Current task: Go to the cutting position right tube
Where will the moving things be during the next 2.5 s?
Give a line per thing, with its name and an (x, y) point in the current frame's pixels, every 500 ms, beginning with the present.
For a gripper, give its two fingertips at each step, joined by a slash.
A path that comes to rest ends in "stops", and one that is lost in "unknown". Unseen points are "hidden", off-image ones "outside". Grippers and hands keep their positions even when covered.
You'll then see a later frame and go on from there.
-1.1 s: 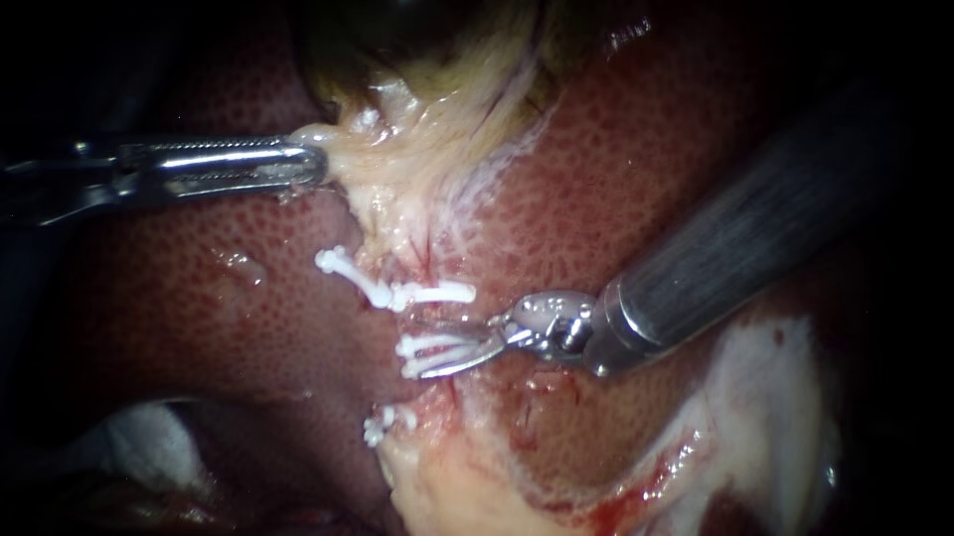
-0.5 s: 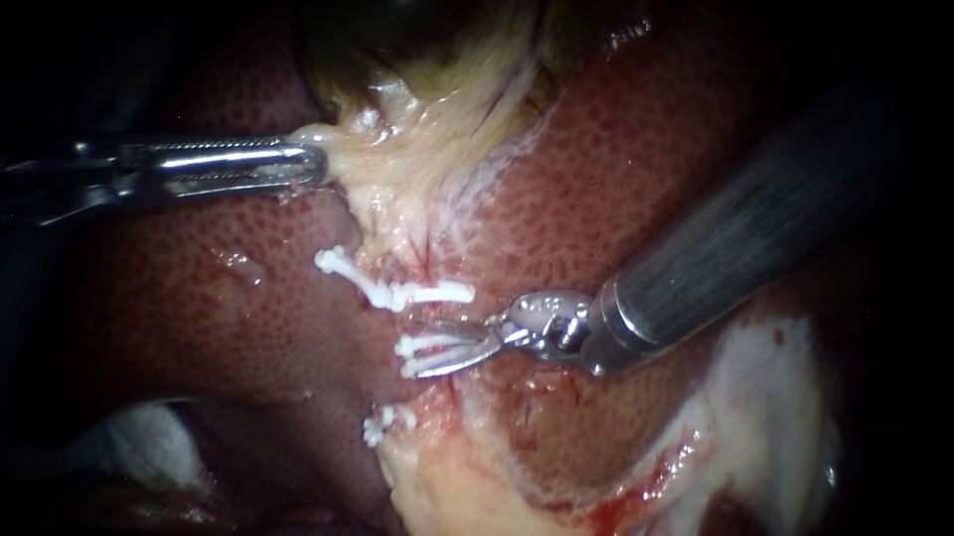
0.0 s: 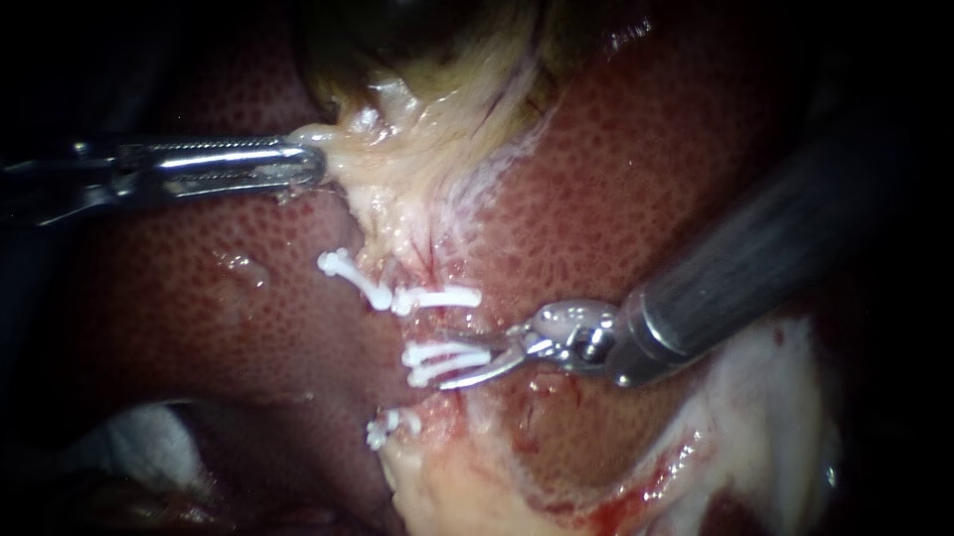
white surgical clip: (443, 353) (443, 355) (443, 357) (434, 365) stops
white surgical clip: (449, 368) (448, 371) (447, 374) (443, 383) (438, 384) (435, 386)
right gripper: (440, 387)/(435, 335) (435, 384)/(431, 335) (431, 381)/(426, 335) (403, 383)/(398, 324) (374, 377)/(375, 317) (370, 378)/(371, 319)

